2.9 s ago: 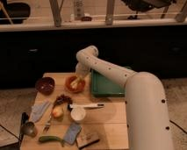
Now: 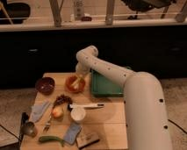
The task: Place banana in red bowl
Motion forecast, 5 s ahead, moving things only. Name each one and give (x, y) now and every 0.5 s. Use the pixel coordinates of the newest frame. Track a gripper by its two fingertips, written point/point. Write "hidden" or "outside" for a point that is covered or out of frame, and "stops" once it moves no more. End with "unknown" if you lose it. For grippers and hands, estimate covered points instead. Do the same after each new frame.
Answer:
robot's right gripper: (80, 79)/(79, 78) (80, 79)/(79, 78) (81, 79)/(77, 78) (85, 80)/(72, 75) (86, 80)/(70, 74) stops

